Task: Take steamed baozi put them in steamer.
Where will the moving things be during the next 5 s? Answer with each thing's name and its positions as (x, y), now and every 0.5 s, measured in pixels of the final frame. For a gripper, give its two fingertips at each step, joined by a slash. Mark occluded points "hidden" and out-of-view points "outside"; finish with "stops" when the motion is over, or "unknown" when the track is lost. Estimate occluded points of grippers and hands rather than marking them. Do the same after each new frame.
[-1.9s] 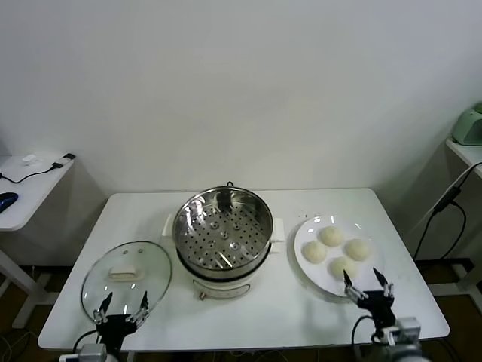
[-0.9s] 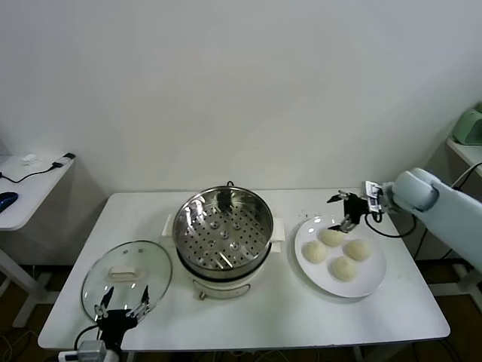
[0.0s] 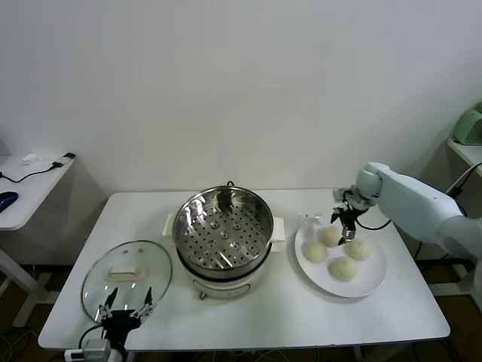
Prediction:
white baozi: (331, 236) (305, 221) (278, 206) (252, 192) (241, 200) (231, 209) (227, 212) stops
robot's left gripper: (116, 286)/(149, 284) (118, 284)/(151, 283) (120, 282)/(153, 282) (123, 281)/(157, 281) (126, 281)/(159, 282) (126, 279)/(159, 280) (126, 278)/(159, 279) (126, 279)/(160, 280) (124, 281)/(158, 281) stops
robot's right gripper: (332, 226)/(338, 248) (330, 228)/(335, 246) (300, 184)/(309, 203) (233, 199)/(254, 211) (222, 213)/(244, 219) (215, 209)/(240, 216) (220, 199)/(246, 209) (291, 181)/(309, 203) (324, 219)/(332, 244) (318, 237)/(323, 261) (314, 240)/(318, 262)

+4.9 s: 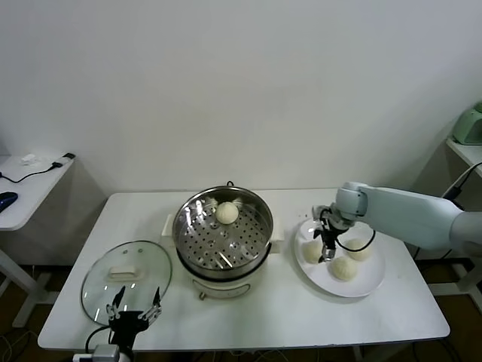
white baozi: (315, 252) (311, 249) (308, 200) (241, 192) (213, 218) (200, 232) stops
robot's left gripper: (123, 284)/(157, 285) (123, 285)/(157, 285) (125, 280)/(158, 280) (127, 277)/(161, 278) (127, 277)/(161, 279) (127, 276)/(161, 277) (127, 275)/(161, 276) (127, 275)/(161, 276) (127, 282)/(161, 282) stops
robot's right gripper: (315, 239)/(319, 263) (313, 235)/(318, 254) (293, 181)/(298, 202) (219, 190)/(222, 213) (206, 215)/(208, 238) (201, 219)/(203, 245) (223, 201)/(228, 228) (322, 210)/(331, 237) (347, 247)/(355, 275) (345, 254)/(350, 280) (342, 259)/(346, 280)

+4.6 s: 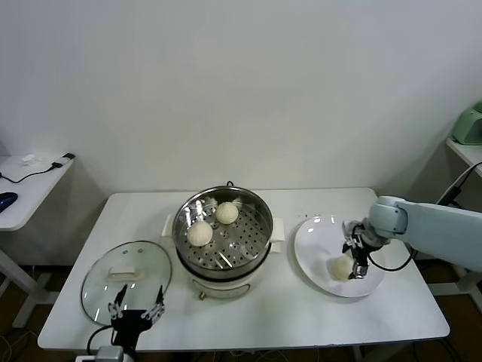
white baozi: (343, 268) (342, 267) (320, 222) (279, 215) (236, 239) (222, 255) stops
robot's right gripper: (344, 254)/(349, 280) (340, 258)/(345, 278) (320, 208)/(327, 228) (247, 203)/(267, 219) (223, 248)/(247, 254) (209, 256)/(235, 261) (216, 235)/(247, 243) (308, 191)/(330, 213) (358, 222)/(370, 248) (361, 236)/(370, 260) (358, 240)/(363, 260)

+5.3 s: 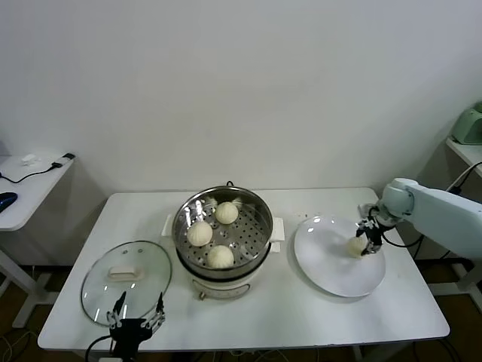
white baozi: (358, 247) (322, 196) (261, 207) (256, 215) (252, 223) (248, 232) stops
robot's left gripper: (125, 289)/(160, 289) (126, 284)/(161, 285) (128, 281)/(163, 282) (129, 281)/(163, 282) (128, 282)/(163, 283) (130, 281)/(164, 282) (124, 273)/(159, 273) (118, 266)/(153, 267) (101, 259)/(138, 260) (90, 262)/(117, 272) (104, 267)/(118, 280)
robot's right gripper: (357, 235)/(362, 253) (313, 186)/(317, 204) (260, 201)/(264, 221) (254, 220)/(257, 240) (247, 215)/(251, 242) (245, 164)/(241, 191) (301, 136)/(282, 156) (345, 180)/(319, 190) (353, 247)/(326, 250) (355, 259)/(327, 259) (353, 261)/(325, 262)

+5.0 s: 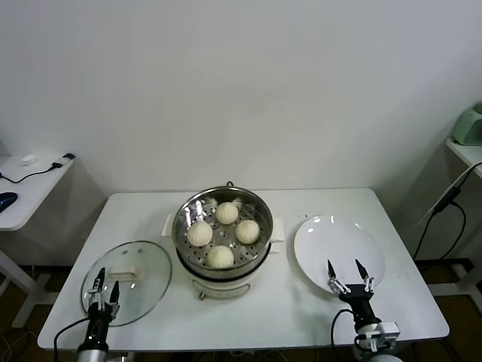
glass lid with white handle: (127, 283) (127, 283) (127, 283) (125, 283) (108, 272) (108, 244) (152, 232) (205, 225) (226, 226) (226, 228) (223, 229)
robot's left gripper: (104, 267)/(118, 280) (109, 260)/(120, 273) (113, 258)/(121, 269) (117, 263)/(119, 266) (100, 255)/(101, 256) (87, 222)/(89, 223) (140, 201)/(141, 203) (196, 196)/(197, 198) (218, 198)/(218, 200) (218, 202)/(219, 204) (216, 202)/(216, 204)
robot's right gripper: (353, 261)/(325, 262) (354, 261)/(326, 262) (351, 259)/(323, 260) (347, 258)/(319, 260) (351, 259)/(323, 260) (352, 256)/(323, 259) (352, 259)/(322, 262) (357, 262)/(328, 265) (361, 262)/(331, 264) stops

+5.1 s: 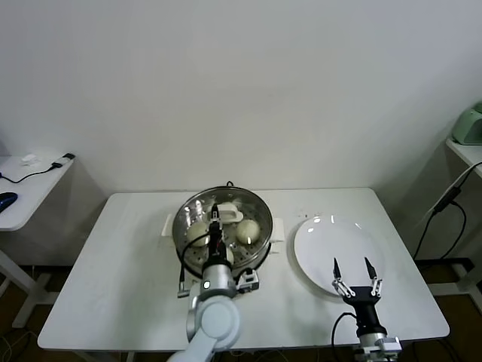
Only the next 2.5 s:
robot's left gripper: (215, 203)/(216, 205) (214, 201)/(216, 208) (211, 193)/(221, 213) (158, 193)/(189, 208) (100, 230)/(134, 232) (100, 247)/(133, 248)

